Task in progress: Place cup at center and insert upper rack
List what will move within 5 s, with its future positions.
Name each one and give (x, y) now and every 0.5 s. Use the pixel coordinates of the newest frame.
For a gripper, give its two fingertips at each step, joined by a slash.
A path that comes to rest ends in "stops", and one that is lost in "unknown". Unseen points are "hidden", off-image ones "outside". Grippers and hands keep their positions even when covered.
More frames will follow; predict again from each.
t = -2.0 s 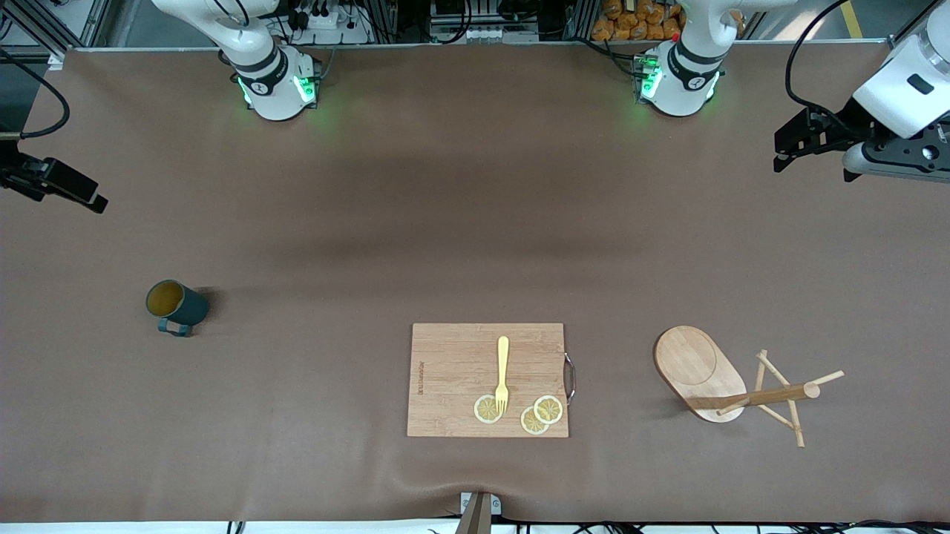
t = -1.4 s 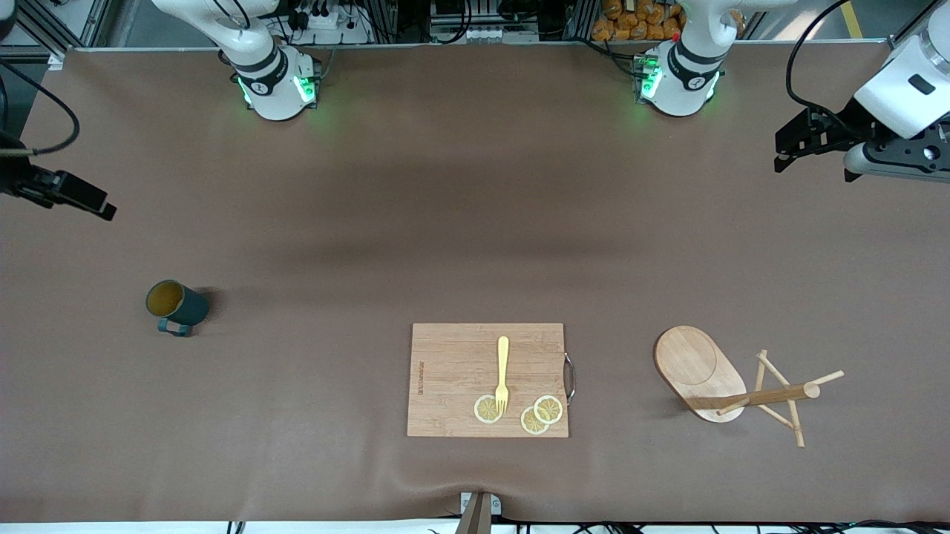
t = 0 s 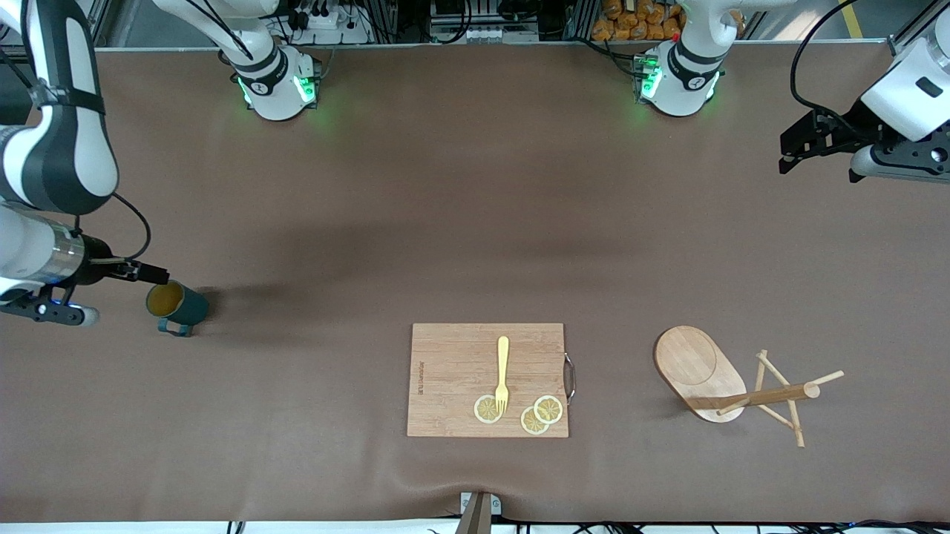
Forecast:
dark teal mug: (178, 306) (178, 306) (178, 306) (178, 306) (177, 306) (179, 303) (187, 297) (201, 289) (251, 271) (302, 254) (351, 237)
robot's right gripper: (117, 269)/(164, 278) (121, 280)/(166, 287) (136, 290)/(179, 296) (154, 298)/(192, 303) (170, 297)/(189, 299) (180, 298)/(182, 298) (191, 291)/(192, 291) (205, 285)/(206, 286) (238, 278)/(240, 278) (302, 263)/(303, 263) (360, 242)/(362, 243)

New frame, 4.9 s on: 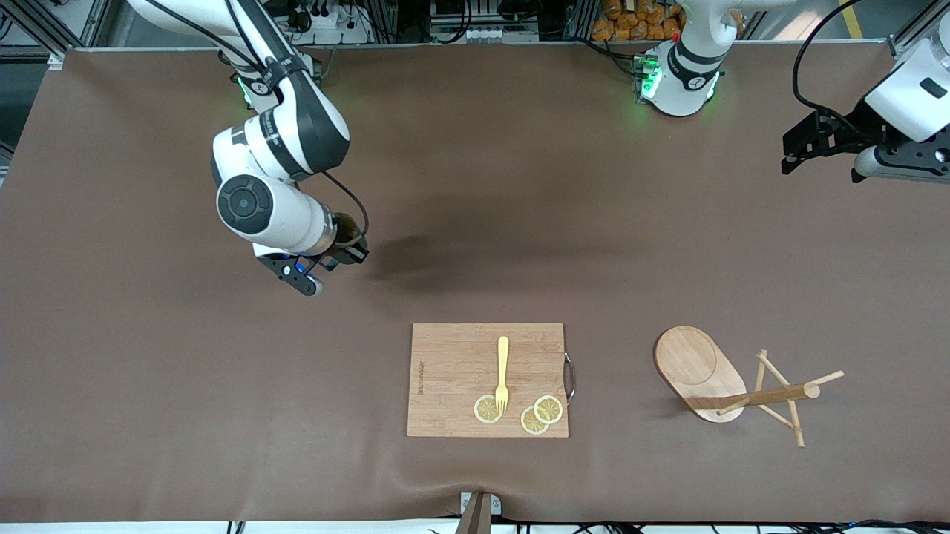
dark teal mug: (340, 240) (386, 228) (432, 216) (478, 204) (488, 214) (494, 226) (494, 234) stops
robot's right gripper: (352, 244)/(353, 245) (398, 234)/(399, 235) (459, 219)/(459, 220) (485, 215)/(486, 216) (490, 227)/(491, 228) (501, 235)/(501, 237) (501, 243)/(501, 244) (500, 245)/(501, 246) (500, 245)/(500, 246) (500, 245)/(500, 247) (495, 236)/(501, 259)

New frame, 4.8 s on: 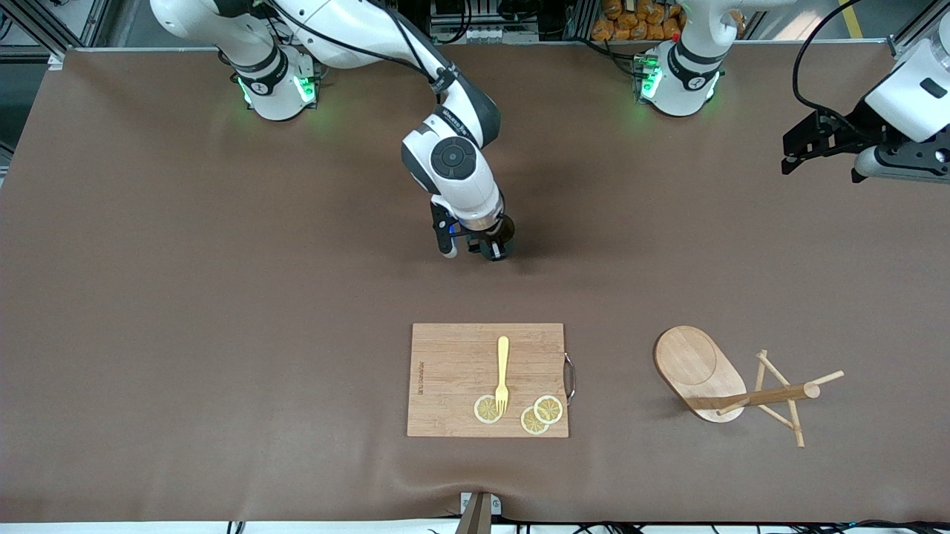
robot's left gripper: (786, 170)/(850, 177) (786, 170)/(850, 177) (786, 170)/(850, 177) (786, 170)/(850, 177) (786, 170)/(850, 177) (785, 170)/(849, 178) (772, 168)/(836, 177) (769, 167)/(831, 176) (725, 184)/(783, 191) (584, 208)/(640, 212) (462, 209)/(511, 211)
robot's right gripper: (497, 240)/(501, 253) (487, 230)/(495, 266) (456, 229)/(469, 268) (381, 228)/(405, 267) (296, 234)/(331, 266) (191, 247)/(237, 265) (113, 234)/(167, 243) (108, 207)/(161, 211) (60, 212)/(115, 216) (51, 223)/(107, 227) (40, 215)/(100, 219)

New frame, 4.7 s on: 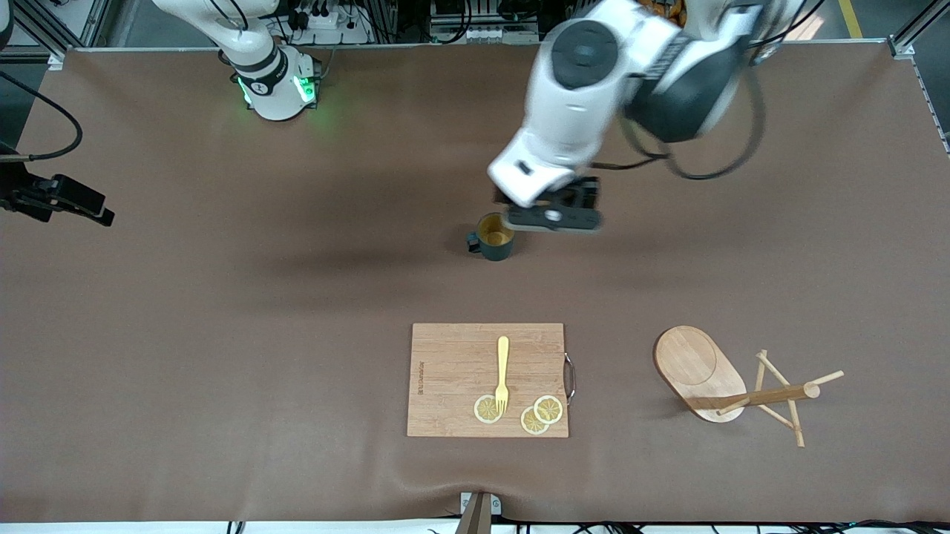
robot's left gripper: (517, 210)/(570, 214) (425, 216)/(471, 217) (416, 222)/(455, 212) (427, 231)/(463, 216) (438, 241)/(472, 226) (441, 248)/(475, 235) (438, 251)/(474, 239) (441, 252)/(476, 240) (445, 257)/(473, 248) (459, 258)/(462, 258) (453, 259)/(455, 259)
robot's right gripper: (52, 216)/(109, 220) (30, 209)/(93, 213) (21, 206)/(85, 210) stops

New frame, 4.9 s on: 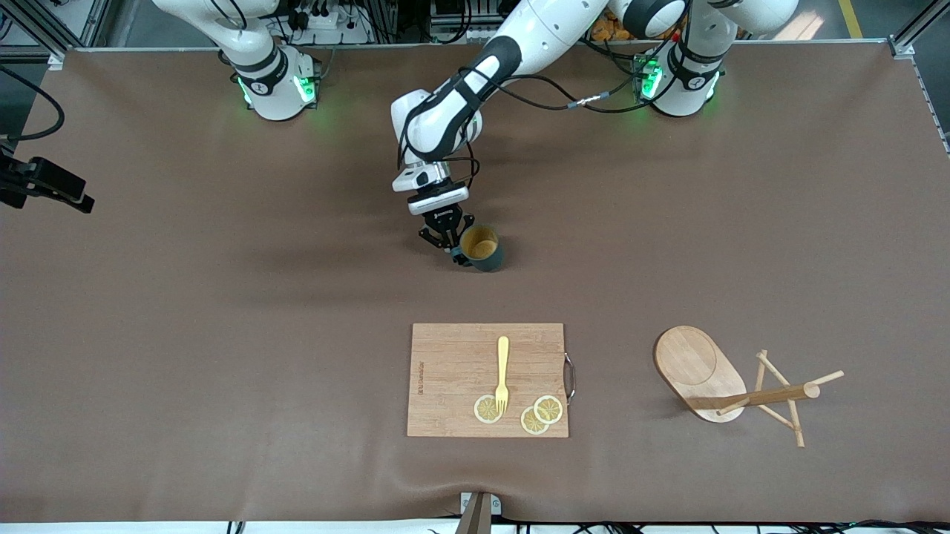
dark teal mug: (479, 248) (481, 251) (510, 258) (539, 264) (566, 269) (594, 273) (633, 282) (667, 292) (700, 307) (718, 325) (736, 345)
robot's left gripper: (456, 259)/(458, 259) (453, 264)/(455, 264) (473, 275)/(475, 274) (494, 285)/(496, 284) (512, 283)/(514, 281) (544, 289)/(546, 287) (591, 304)/(592, 302) (640, 317)/(640, 314) (689, 337)/(689, 334) (712, 352)/(712, 349) (742, 363)/(742, 361)

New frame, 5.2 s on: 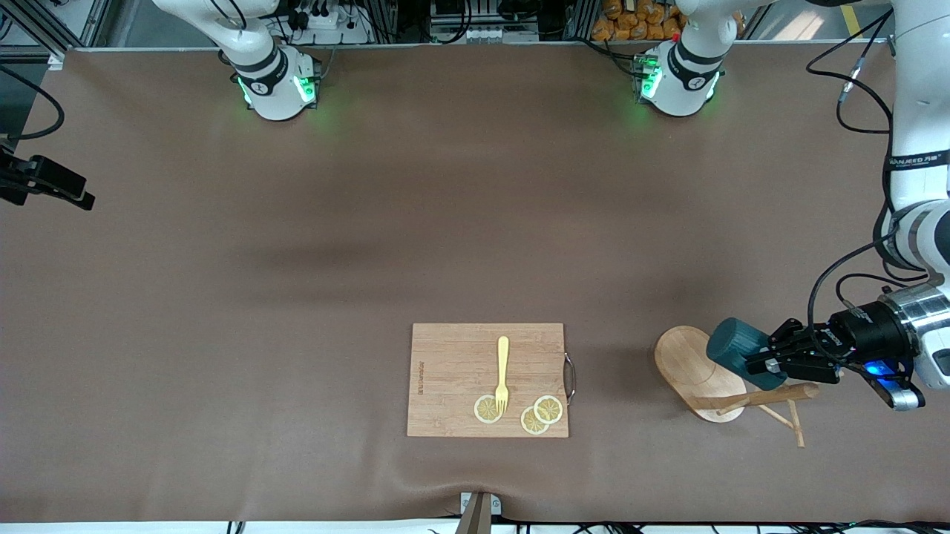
dark teal mug: (744, 352) (758, 363) stops
robot's left gripper: (749, 368)/(747, 366) (766, 379)/(764, 377) (772, 378)/(770, 376) (762, 379)/(761, 378) (784, 390)/(764, 370) (803, 367)/(789, 343) (776, 329)/(799, 317) (785, 300)/(833, 296) (796, 263)/(851, 261) (776, 202)/(838, 205) (782, 172)/(852, 176)

